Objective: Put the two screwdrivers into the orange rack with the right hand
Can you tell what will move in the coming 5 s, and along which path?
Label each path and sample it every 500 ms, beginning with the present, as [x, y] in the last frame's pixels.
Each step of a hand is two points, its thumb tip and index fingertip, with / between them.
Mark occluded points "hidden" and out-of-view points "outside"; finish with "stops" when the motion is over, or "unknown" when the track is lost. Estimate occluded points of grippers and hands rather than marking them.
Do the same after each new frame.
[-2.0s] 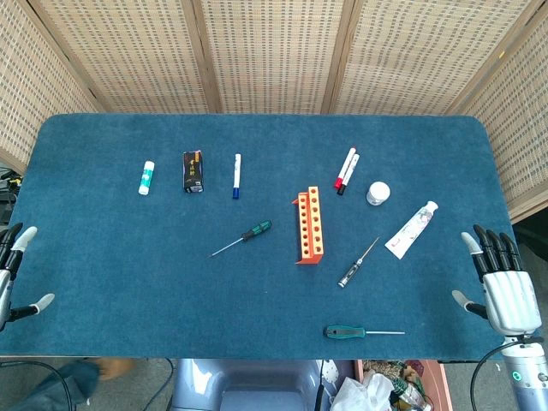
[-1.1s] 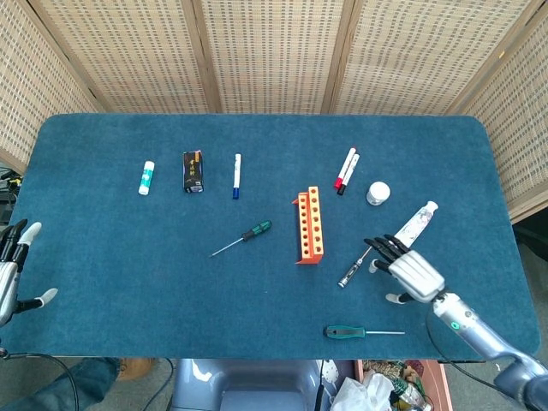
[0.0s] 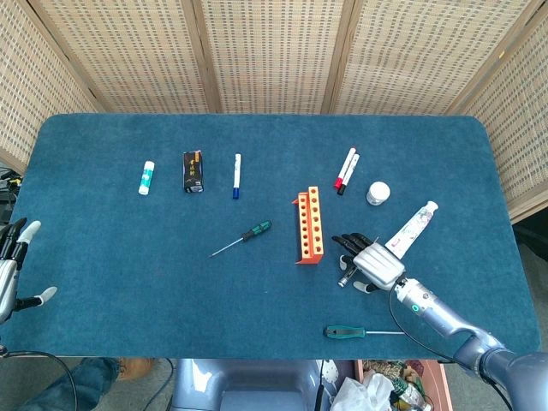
black and silver screwdriver: [356, 265] [357, 266] [359, 268] [360, 265] [358, 247] [348, 224] [341, 216] [339, 219] [337, 224] [334, 227] [331, 229]
right hand: [355, 284]/[343, 267] [353, 285]/[345, 272] [351, 284]/[346, 272] [349, 279]/[346, 269] [346, 257]/[347, 247] [340, 227]/[345, 218] [336, 215]/[342, 207] [335, 216]/[341, 210] [332, 223]/[338, 217] [329, 226]/[334, 220] [326, 226]/[331, 220]

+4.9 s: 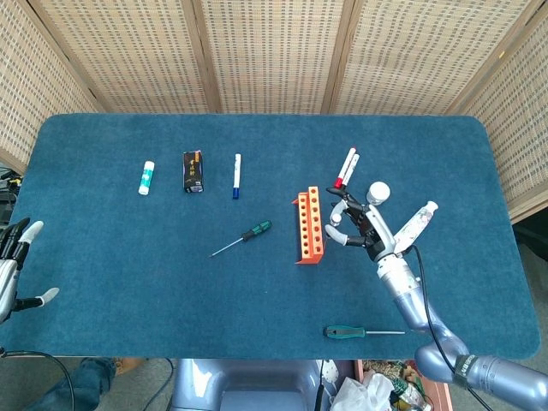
black and silver screwdriver: [332, 229] [328, 229] [325, 232] [325, 229] [325, 225] [325, 227] [324, 230] [324, 236] [325, 244] stops
right hand: [326, 226]/[332, 220] [324, 228]/[328, 222] [322, 231]/[325, 224] [320, 228]/[325, 221] [319, 223]/[324, 217] [320, 225]/[325, 218] [320, 228]/[324, 221] [321, 235]/[326, 228] [323, 244]/[327, 236] stops

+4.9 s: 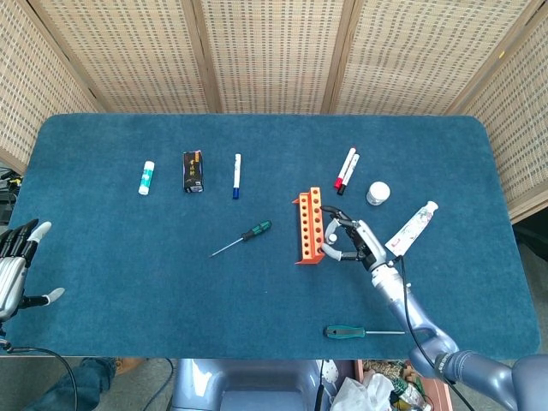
black and silver screwdriver: [325, 245] [323, 248] [315, 245] [314, 247] hidden hidden hidden hidden hidden [323, 247] [322, 247]
right hand: [323, 245]/[327, 237] [320, 249]/[325, 239] [318, 254]/[311, 228] [317, 250]/[313, 216] [321, 262]/[301, 238] [320, 275]/[289, 258] [318, 271]/[289, 253] [319, 264]/[298, 250] [327, 261]/[309, 247] [337, 259]/[321, 246] [341, 261]/[319, 243]

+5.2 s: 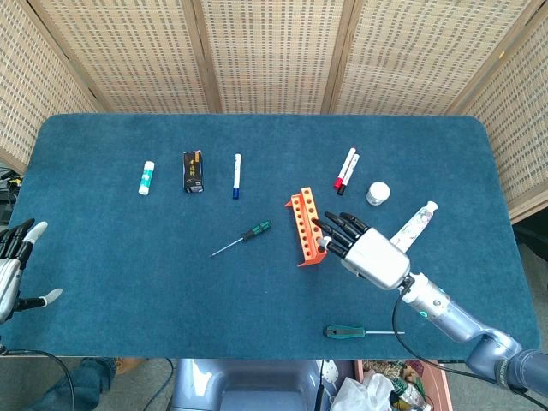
teal-handled screwdriver: [357, 331] [357, 331] [357, 331] [357, 331] [357, 330] [354, 326] [361, 300] [383, 242] [381, 203] [352, 190] [327, 188]
right hand: [342, 262]/[319, 241] [369, 291]/[344, 251] [365, 336]/[347, 307] [354, 346]/[338, 321] [353, 341]/[343, 321] [348, 335]/[342, 320] [354, 310]/[351, 294] [378, 252]/[379, 234] [377, 212]/[380, 193] [349, 197]/[354, 177] [325, 196]/[329, 175]

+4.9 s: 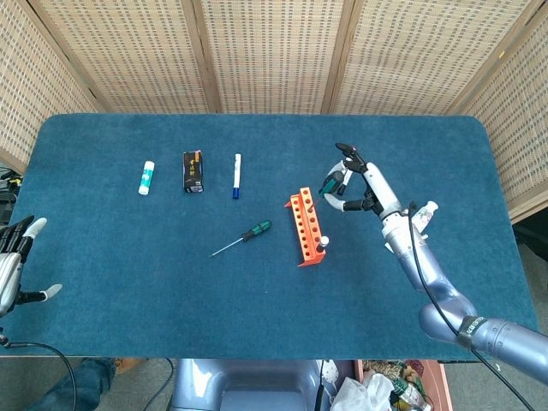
teal-handled screwdriver: [327, 187] [324, 192] [326, 195] [328, 193] [333, 194] [333, 199] [330, 206] [325, 215] [322, 215] [318, 217] [314, 218]
right hand: [325, 195]/[330, 175] [322, 200]/[328, 177] [322, 203]/[327, 183] [326, 201]/[330, 179] [330, 202]/[336, 180] [330, 205]/[332, 188] [327, 214]/[329, 197] [325, 221]/[325, 203] [320, 222]/[321, 205] [316, 223]/[316, 205] [313, 224]/[313, 206]

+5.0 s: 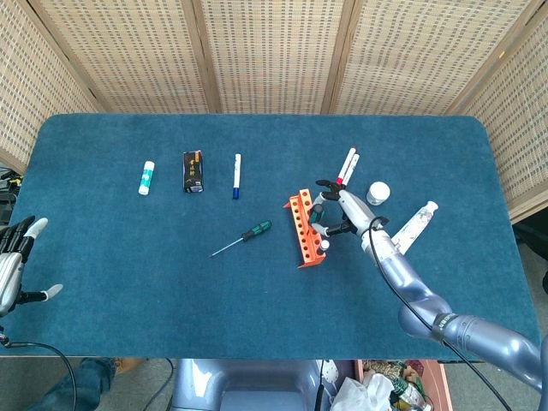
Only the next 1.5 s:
right hand: [313, 224]/[313, 206] [313, 225]/[309, 205] [340, 230]/[339, 186] [356, 233]/[357, 175]

